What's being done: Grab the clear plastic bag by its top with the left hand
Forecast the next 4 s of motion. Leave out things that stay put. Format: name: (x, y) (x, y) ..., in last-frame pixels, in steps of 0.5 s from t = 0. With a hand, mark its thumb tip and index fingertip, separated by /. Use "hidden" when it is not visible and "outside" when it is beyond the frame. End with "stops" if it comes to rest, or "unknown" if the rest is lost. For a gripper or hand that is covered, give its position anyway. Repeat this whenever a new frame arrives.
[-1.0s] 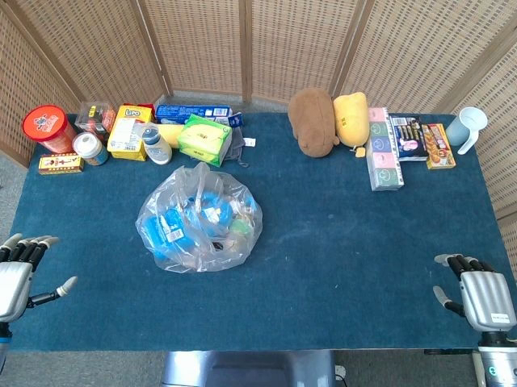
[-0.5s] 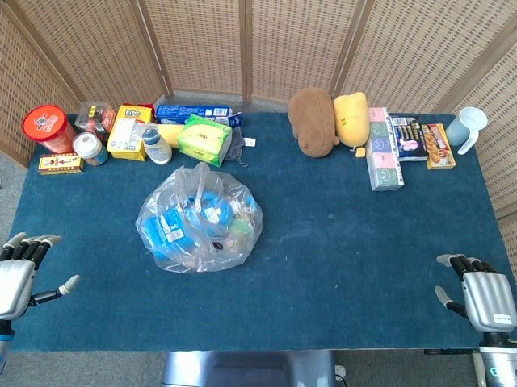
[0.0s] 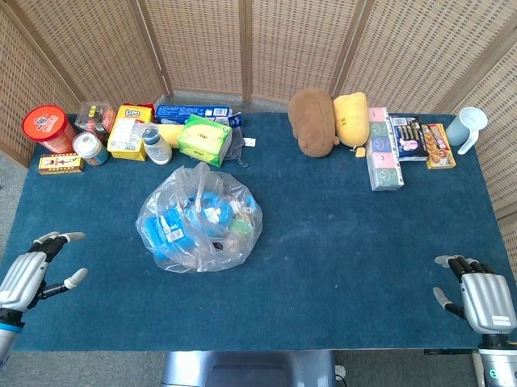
clear plastic bag of groceries: (200, 220) (200, 220) (200, 220) (200, 220) (200, 220) (199, 219) (199, 218) (198, 208) (200, 200)
left robot hand: (86, 270)/(84, 235) (114, 255)/(124, 227) (151, 231)/(162, 212) (186, 217)/(201, 204) (202, 199)/(222, 195) (200, 175)/(229, 185) (179, 155)/(196, 164) (182, 132)/(187, 145) (189, 116)/(193, 130)
right robot hand: (435, 289)/(436, 260) (442, 290)/(443, 261) (447, 292)/(449, 263) (452, 294)/(456, 265) (458, 298)/(462, 269) (457, 298)/(461, 269) (452, 296)/(455, 268) stops

